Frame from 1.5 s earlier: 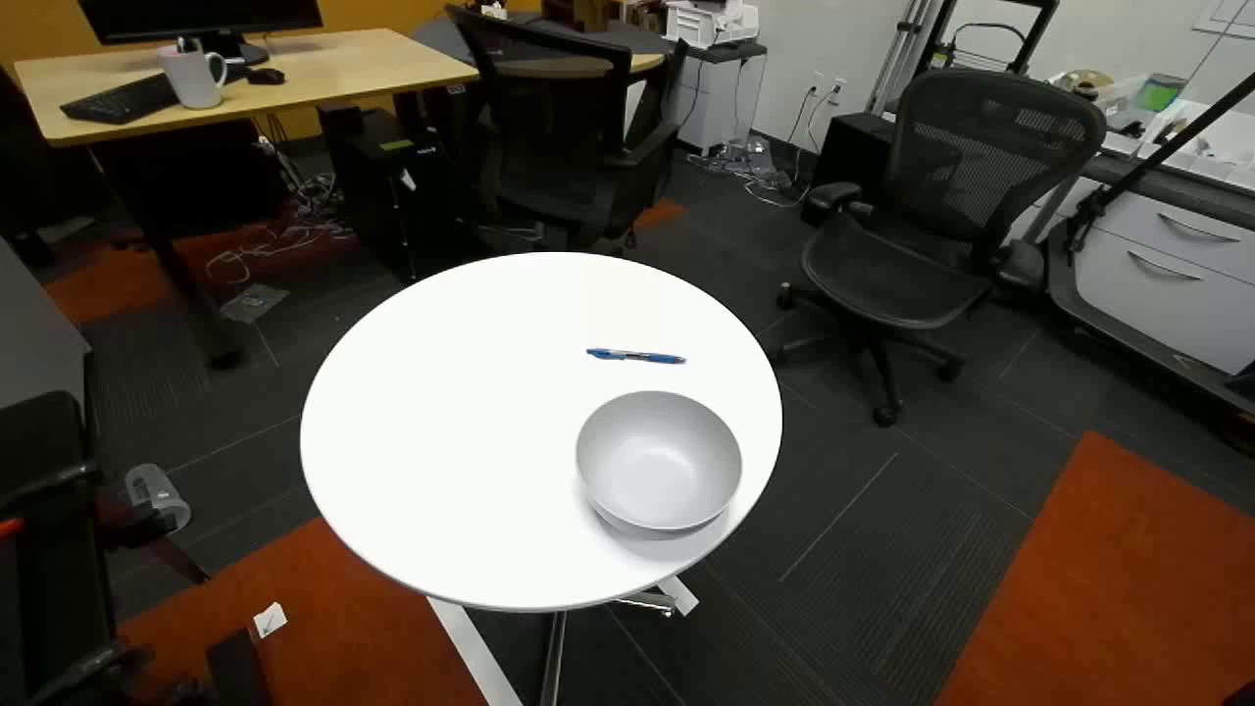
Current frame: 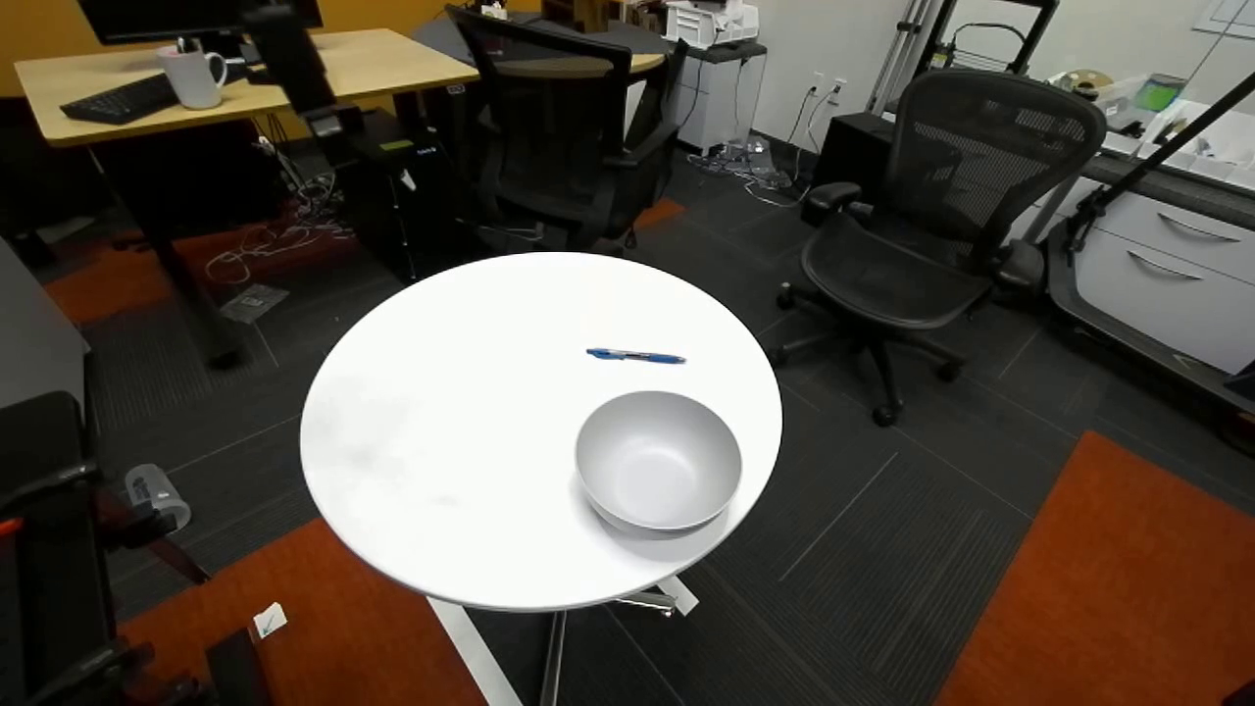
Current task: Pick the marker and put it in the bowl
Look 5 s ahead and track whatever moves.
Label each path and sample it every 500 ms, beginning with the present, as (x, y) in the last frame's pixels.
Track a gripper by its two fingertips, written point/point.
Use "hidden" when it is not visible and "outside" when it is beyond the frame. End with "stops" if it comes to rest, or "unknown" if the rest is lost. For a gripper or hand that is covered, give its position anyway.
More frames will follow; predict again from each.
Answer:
gripper: (354, 159)/(333, 124) (515, 194)/(497, 157) (591, 232)/(580, 192) (614, 284)/(614, 244) (622, 303)/(624, 265) (619, 316)/(622, 278) (634, 344)/(637, 304) (640, 359)/(644, 319) (639, 367)/(643, 327) (643, 373)/(646, 345) (647, 360)/(648, 354)

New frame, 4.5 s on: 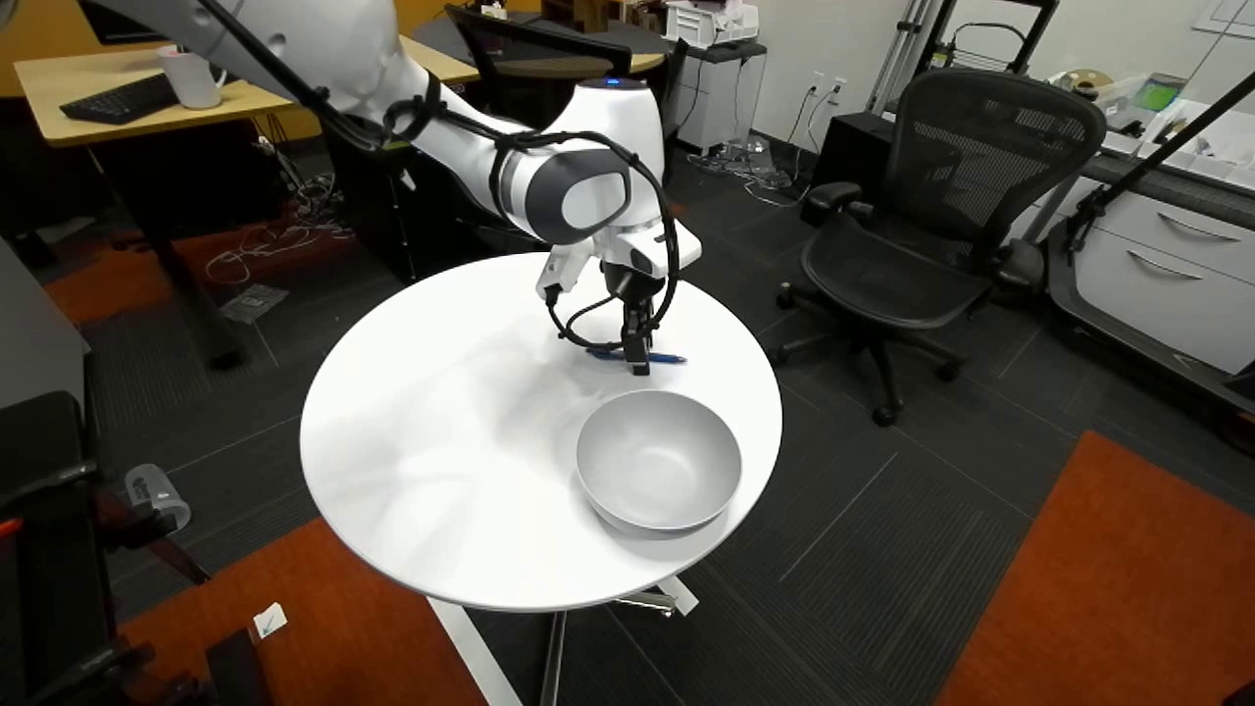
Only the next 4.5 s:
blue pen: (635, 355) (637, 353) (643, 320) (643, 320) (637, 352) (636, 384) (656, 409) (671, 433) (662, 452) (653, 471)
gripper: (643, 372)/(646, 346) (647, 360)/(648, 354) (653, 329)/(654, 323) (665, 285)/(665, 279) (645, 313)/(647, 307) (652, 398)/(652, 390) (688, 443)/(685, 434) (685, 431)/(681, 422) (685, 440)/(666, 397) (688, 443)/(661, 376)

